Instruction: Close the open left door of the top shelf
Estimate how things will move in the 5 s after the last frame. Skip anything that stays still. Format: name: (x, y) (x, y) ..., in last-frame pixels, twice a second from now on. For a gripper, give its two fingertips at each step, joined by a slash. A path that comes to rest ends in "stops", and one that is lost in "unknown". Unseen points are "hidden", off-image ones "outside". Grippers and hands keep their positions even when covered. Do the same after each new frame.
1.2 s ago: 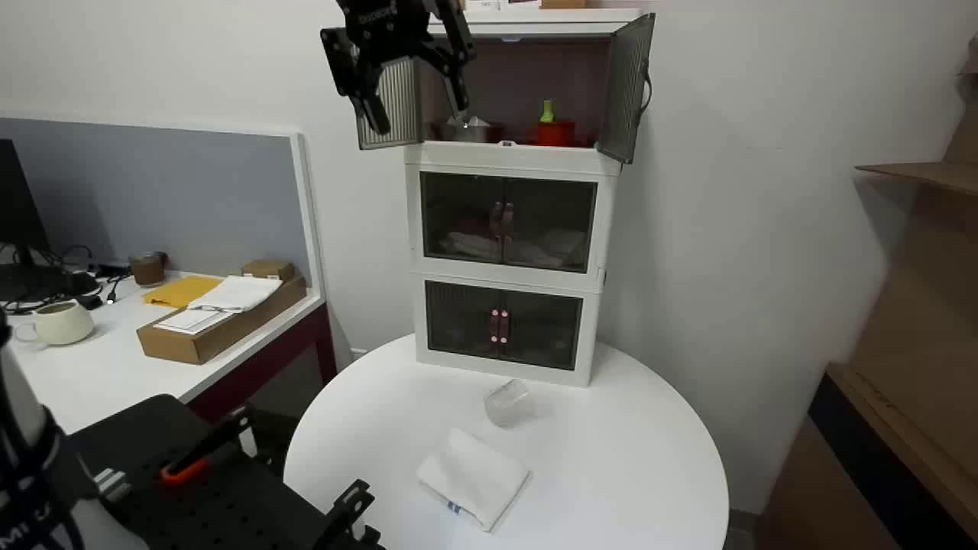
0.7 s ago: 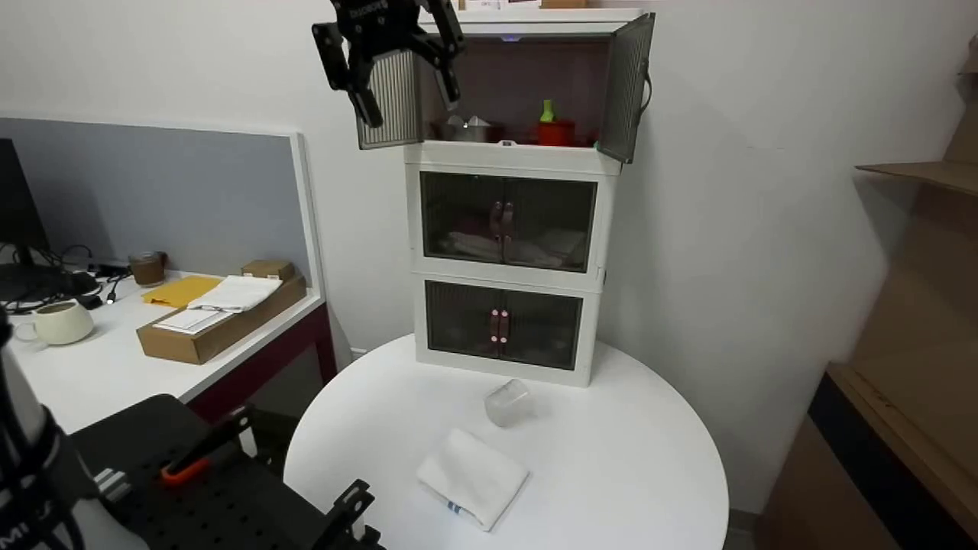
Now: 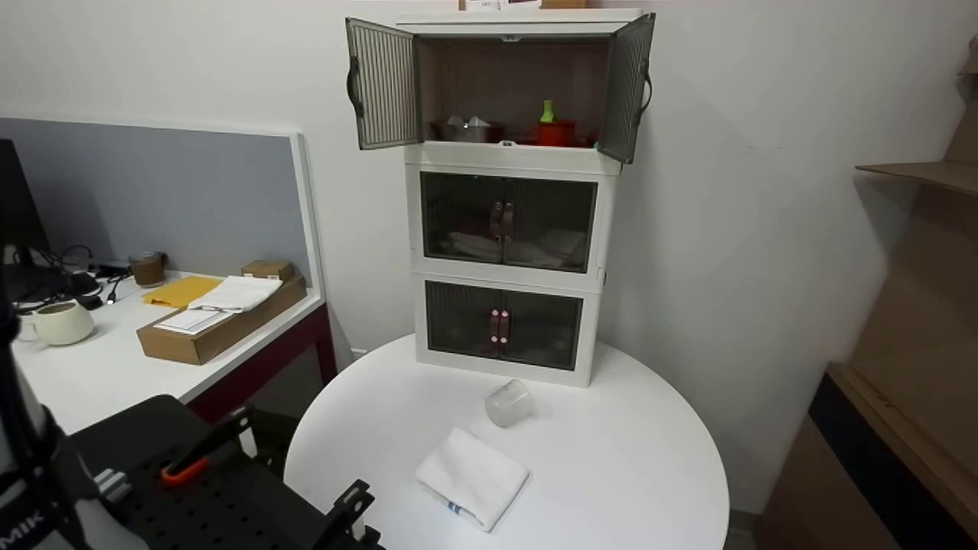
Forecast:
ribbed translucent cabinet door: (385, 86) (385, 86) (385, 86) (385, 86) (405, 86) (441, 87) (458, 89) stops
gripper: outside outside/(377, 5) outside/(333, 2) (377, 22)/(332, 30) (421, 20)/(386, 35) outside (483, 2)/(442, 18) (506, 59)/(462, 71) (519, 81)/(473, 94) (545, 113)/(489, 126) (495, 145)/(437, 150)

